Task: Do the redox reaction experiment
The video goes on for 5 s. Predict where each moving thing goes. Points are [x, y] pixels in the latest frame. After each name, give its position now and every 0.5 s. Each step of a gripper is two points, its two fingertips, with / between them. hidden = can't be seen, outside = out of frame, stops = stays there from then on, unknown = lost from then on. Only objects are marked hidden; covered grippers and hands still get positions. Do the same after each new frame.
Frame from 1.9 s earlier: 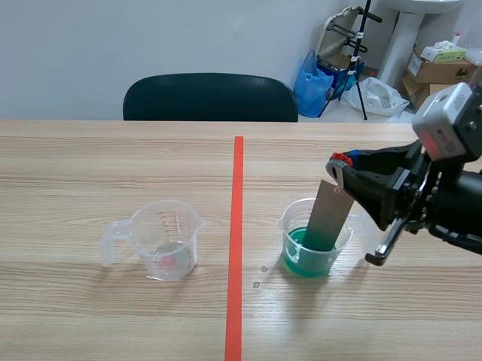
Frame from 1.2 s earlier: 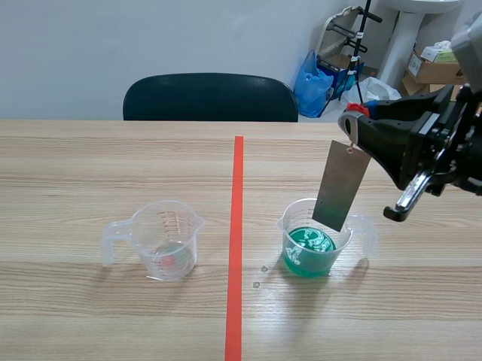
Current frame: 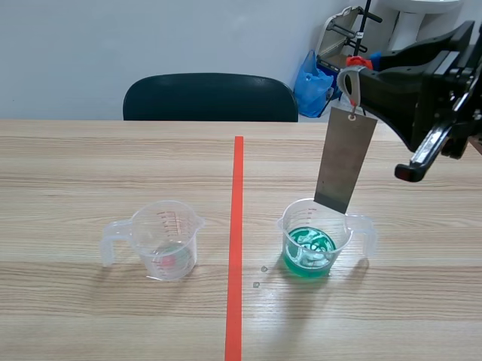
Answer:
metal plate with red clip: [345, 154] [337, 151] stops
robot's right gripper: [352, 72]/[353, 70] [346, 61]/[347, 60] stops

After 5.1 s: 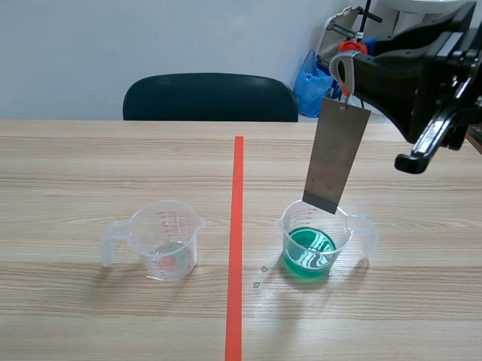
robot's left gripper: outside [129, 206]/[129, 206] [260, 187]/[260, 187] [291, 175]/[291, 175] [291, 177]/[291, 177] [286, 176]/[286, 176] [166, 197]/[166, 197] outside outside outside outside

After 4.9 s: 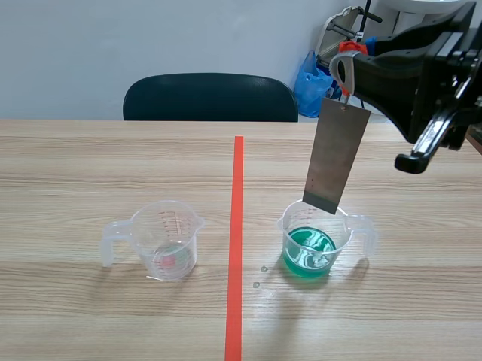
metal plate with red clip: [336, 149] [336, 149] [336, 149] [336, 149] [336, 149] [336, 149] [336, 149] [336, 149] [336, 131] [265, 97] [217, 116]
robot's right gripper: [346, 60]/[347, 59] [346, 60]/[347, 59] [346, 60]/[347, 59] [346, 60]/[347, 59] [346, 60]/[347, 59] [346, 60]/[347, 59] [346, 60]/[347, 59] [346, 60]/[347, 59] [338, 41]/[340, 40] outside [176, 22]/[178, 20]

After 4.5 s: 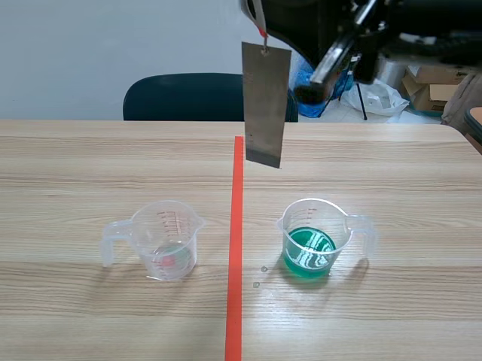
metal plate with red clip: [265, 97] [217, 116] [170, 135] [132, 152] [133, 157] stops
robot's right gripper: outside [176, 22]/[178, 20] [109, 47]/[111, 46] [95, 67]/[97, 65] stops

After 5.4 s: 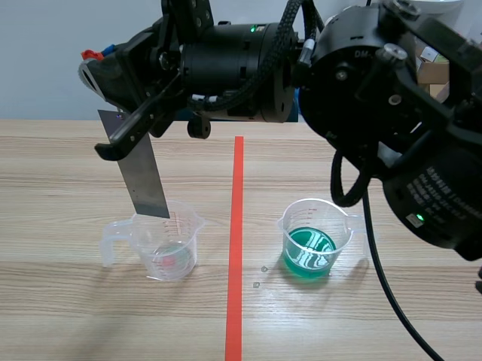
metal plate with red clip: [134, 156] [133, 155] [143, 159] [156, 181] [161, 198] [162, 204] [151, 224] [143, 239] [142, 248] [142, 252] [142, 253]
robot's right gripper: [96, 69]/[98, 68] [96, 69]/[98, 68] [120, 87]/[122, 86] [128, 123]/[130, 122] [138, 155]/[139, 153] [138, 155]/[139, 154] [116, 189]/[147, 144] [111, 222]/[149, 155] [108, 238]/[142, 167] [105, 253]/[141, 181] [105, 253]/[141, 181]

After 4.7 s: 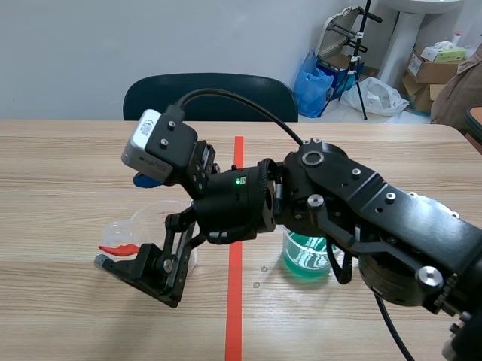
robot's right gripper: [105, 253]/[141, 181] [105, 253]/[141, 181] [105, 253]/[141, 181] [105, 253]/[141, 181] [105, 253]/[141, 181] [105, 253]/[141, 181] [105, 253]/[141, 181] [105, 253]/[141, 181] [74, 279]/[116, 187] [139, 190]/[202, 115] [234, 174]/[296, 117]

